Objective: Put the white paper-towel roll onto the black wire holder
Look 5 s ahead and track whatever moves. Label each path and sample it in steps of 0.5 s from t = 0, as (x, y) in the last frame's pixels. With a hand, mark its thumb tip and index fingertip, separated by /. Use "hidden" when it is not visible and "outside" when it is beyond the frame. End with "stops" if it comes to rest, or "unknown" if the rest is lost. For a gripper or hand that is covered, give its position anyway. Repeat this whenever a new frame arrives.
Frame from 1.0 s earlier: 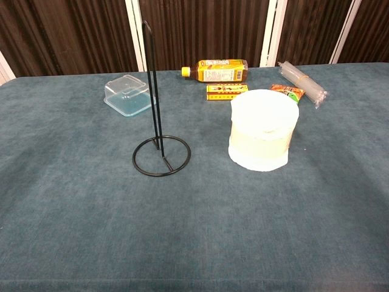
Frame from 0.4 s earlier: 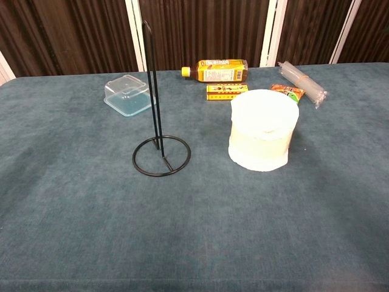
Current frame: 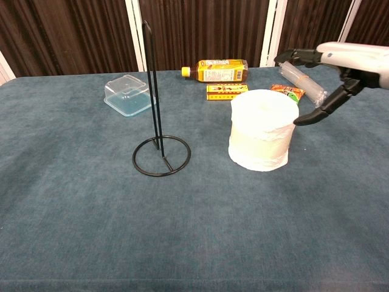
white paper-towel roll: (263, 129) (263, 129) (262, 129) (261, 112) (250, 47) (176, 7) (141, 5) (145, 16) (149, 44) (163, 113) (164, 131)
white and black robot hand: (294, 122)/(275, 60) (281, 135)/(264, 82) (267, 137)/(253, 91) (266, 115)/(257, 73) (260, 33)/(252, 14) outside outside outside (143, 40)/(143, 4) (163, 36)/(159, 1) (285, 75)/(282, 17)

